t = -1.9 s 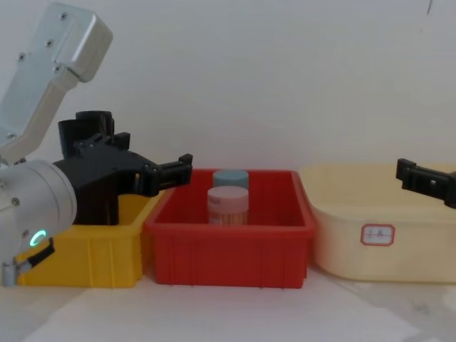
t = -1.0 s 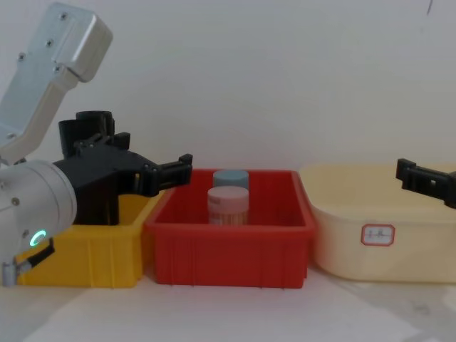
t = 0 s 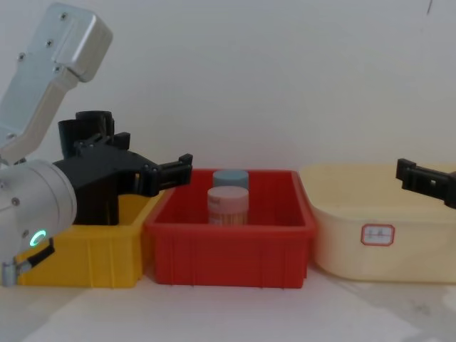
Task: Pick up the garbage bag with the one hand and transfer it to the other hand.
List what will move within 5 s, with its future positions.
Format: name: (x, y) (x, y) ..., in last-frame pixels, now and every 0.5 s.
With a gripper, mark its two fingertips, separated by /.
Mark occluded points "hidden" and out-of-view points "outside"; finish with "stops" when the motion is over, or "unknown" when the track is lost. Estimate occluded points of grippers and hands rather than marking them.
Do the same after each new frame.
left gripper: (188, 163)/(125, 141) (188, 163)/(125, 141) (188, 163)/(125, 141) (188, 144)/(124, 121) (180, 69)/(111, 43) (156, 10)/(93, 5) outside (65, 7)/(9, 6) (63, 42)/(5, 34) (75, 73)/(20, 65) (88, 104)/(36, 96)
right gripper: (400, 169)/(455, 160) (388, 162)/(452, 154) (346, 138)/(397, 133) (307, 112)/(351, 112) (282, 108)/(321, 109) (264, 105)/(304, 106) (254, 105)/(295, 107) (248, 115)/(289, 117) (243, 123)/(285, 126) (245, 126)/(287, 129) (246, 129)/(289, 133)

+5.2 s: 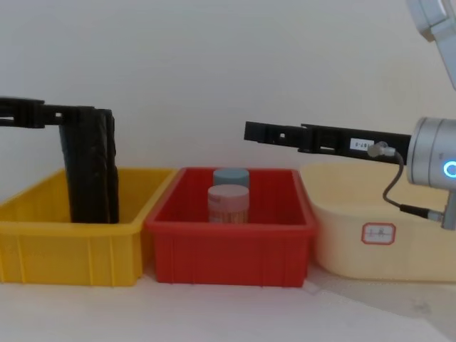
black garbage bag roll: (86, 192) (86, 192) (86, 192) (90, 191) (94, 190) stops
left gripper: (93, 117)/(42, 108) (107, 131)/(63, 123) (119, 144)/(77, 136) (129, 153)/(88, 145) (130, 156)/(105, 150) (126, 156)/(116, 153) stops
right gripper: (247, 130)/(289, 134) (253, 138)/(296, 142) (259, 145)/(301, 150) (257, 149)/(299, 153) (249, 149)/(288, 149) (229, 153)/(265, 147) (209, 164)/(244, 155) (203, 178)/(239, 166) (205, 189)/(240, 176) (205, 196)/(240, 182) (205, 202)/(240, 188)

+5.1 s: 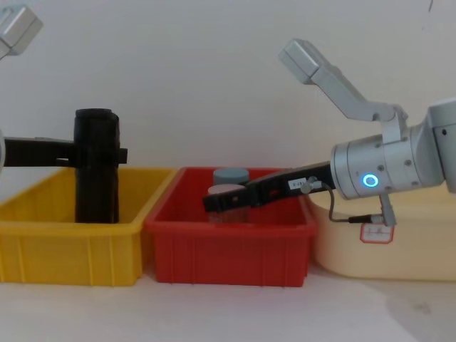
toothpick jar with pink lid: (229, 224) (229, 224) (229, 224) (229, 219) (233, 165) (237, 147) (240, 146) (243, 145) (268, 135) (316, 124) (386, 125)
left gripper: (125, 156)/(118, 153) (127, 156)/(116, 153) (128, 157)/(114, 153) (131, 157)/(110, 152) (128, 156)/(114, 153) (133, 157)/(107, 151) (132, 157)/(108, 152) (129, 157)/(113, 152) (126, 156)/(116, 153) stops
right gripper: (205, 204)/(240, 190) (207, 203)/(233, 191) (208, 202)/(226, 192) (210, 196)/(221, 188) (216, 141)/(227, 135) (220, 123)/(232, 116) (223, 121)/(235, 114) (226, 120)/(238, 114) (250, 113)/(260, 106) (297, 105)/(306, 98) (366, 108)/(372, 99)

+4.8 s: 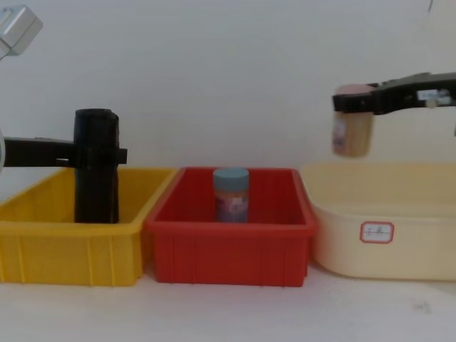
black garbage bag roll: (96, 190) (96, 190) (95, 187) (94, 184) (92, 125) (97, 64) (115, 53) (123, 74) (146, 69) (168, 63) (180, 64)
toothpick jar with pink lid: (353, 121) (434, 132) hidden hidden hidden hidden hidden hidden hidden hidden hidden
left gripper: (125, 156)/(118, 153) (125, 156)/(118, 153) (125, 153)/(117, 151) (125, 150)/(117, 148) (123, 94)/(114, 94) (127, 30)/(117, 32) (137, 7)/(127, 9) (139, 32)/(128, 34) (159, 22)/(148, 25) (179, 12)/(169, 16) (191, 14)/(181, 18)
right gripper: (334, 103)/(341, 95) (414, 114)/(419, 105) outside outside outside outside (429, 117)/(451, 104) (389, 100)/(430, 83) (374, 92)/(414, 73) (359, 85)/(398, 62) (343, 89)/(380, 65)

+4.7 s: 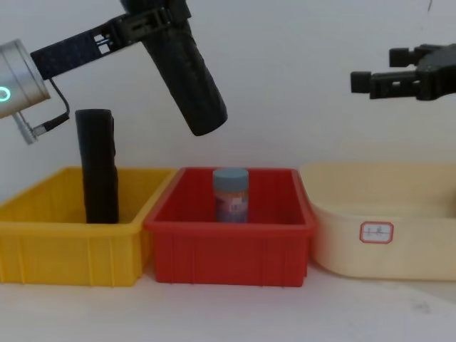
black garbage bag roll: (177, 61) (181, 66) (185, 71) (191, 72) (216, 72) (242, 71) (259, 69) (270, 67) stops
left gripper: (187, 8)/(177, 13) (195, 18)/(185, 22) (202, 28)/(192, 31) (209, 29)/(199, 32) (234, 28)/(226, 31) (260, 25)/(253, 29) (279, 22)/(272, 25) (290, 19)/(283, 22) stops
right gripper: (353, 82)/(391, 58) (336, 94)/(373, 69) (319, 106)/(355, 81) (293, 106)/(326, 83) (282, 108)/(314, 87) (282, 113)/(316, 91) (285, 120)/(321, 96) (277, 123)/(316, 97) (263, 117)/(299, 94) (246, 117)/(281, 93) (235, 115)/(263, 95)

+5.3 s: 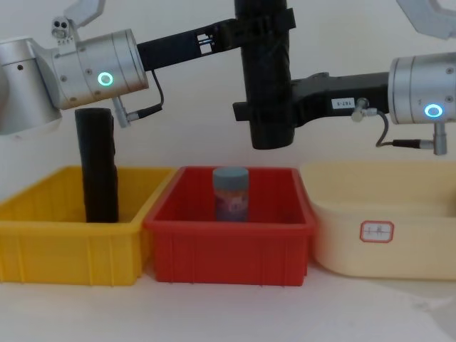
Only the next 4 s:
black garbage bag roll: (266, 69) (265, 69) (265, 69) (267, 68) (288, 60) (338, 67) (394, 102) (420, 169) (423, 185)
left gripper: (293, 18)/(286, 22) (293, 18)/(286, 22) (294, 17)/(285, 23) (296, 17)/(281, 24) (297, 16)/(275, 25) stops
right gripper: (235, 112)/(252, 99) (234, 110)/(249, 98) (233, 110)/(248, 98) (234, 108)/(249, 97) (255, 100)/(270, 89) (304, 100)/(319, 90) (361, 118)/(378, 106) (383, 132)/(422, 118) (390, 137)/(436, 122)

